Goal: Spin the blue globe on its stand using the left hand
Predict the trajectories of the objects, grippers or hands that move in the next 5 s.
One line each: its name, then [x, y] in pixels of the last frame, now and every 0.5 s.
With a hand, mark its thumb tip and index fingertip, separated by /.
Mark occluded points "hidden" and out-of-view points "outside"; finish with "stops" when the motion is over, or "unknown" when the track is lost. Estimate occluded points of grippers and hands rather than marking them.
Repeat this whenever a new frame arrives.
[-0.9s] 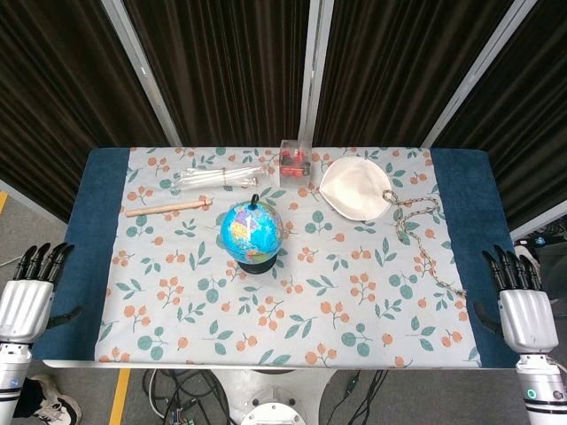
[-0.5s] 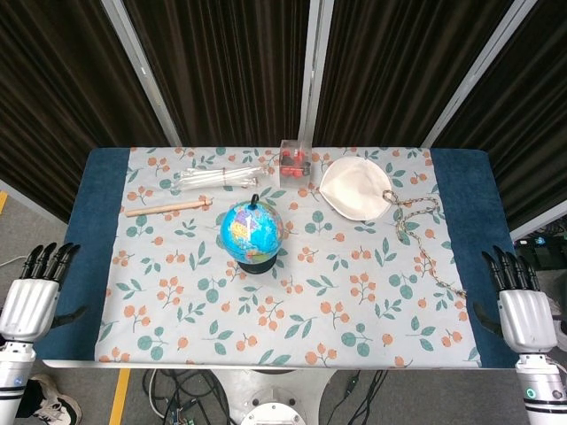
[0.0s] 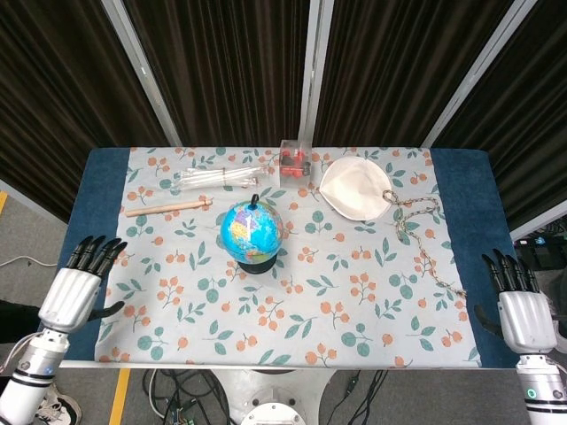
left hand: [123, 304]/[127, 243] [187, 300]/[206, 245] [222, 293]/[248, 243] [231, 290]/[257, 238] [222, 286]/[245, 234] [210, 276]/[227, 221] [230, 290]/[254, 239] [239, 297]/[266, 248] [224, 292]/[248, 240] [206, 281]/[223, 225] [223, 291]/[245, 238]

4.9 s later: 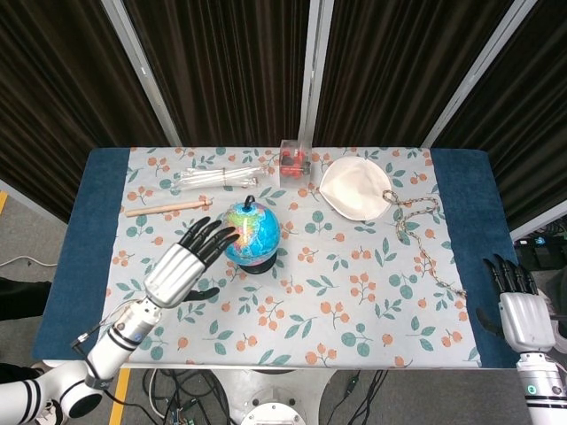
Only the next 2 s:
left hand: [219, 290]/[239, 236] [238, 299]/[266, 250] [205, 294]/[225, 241] [172, 289]/[185, 233] [139, 283]/[144, 225]

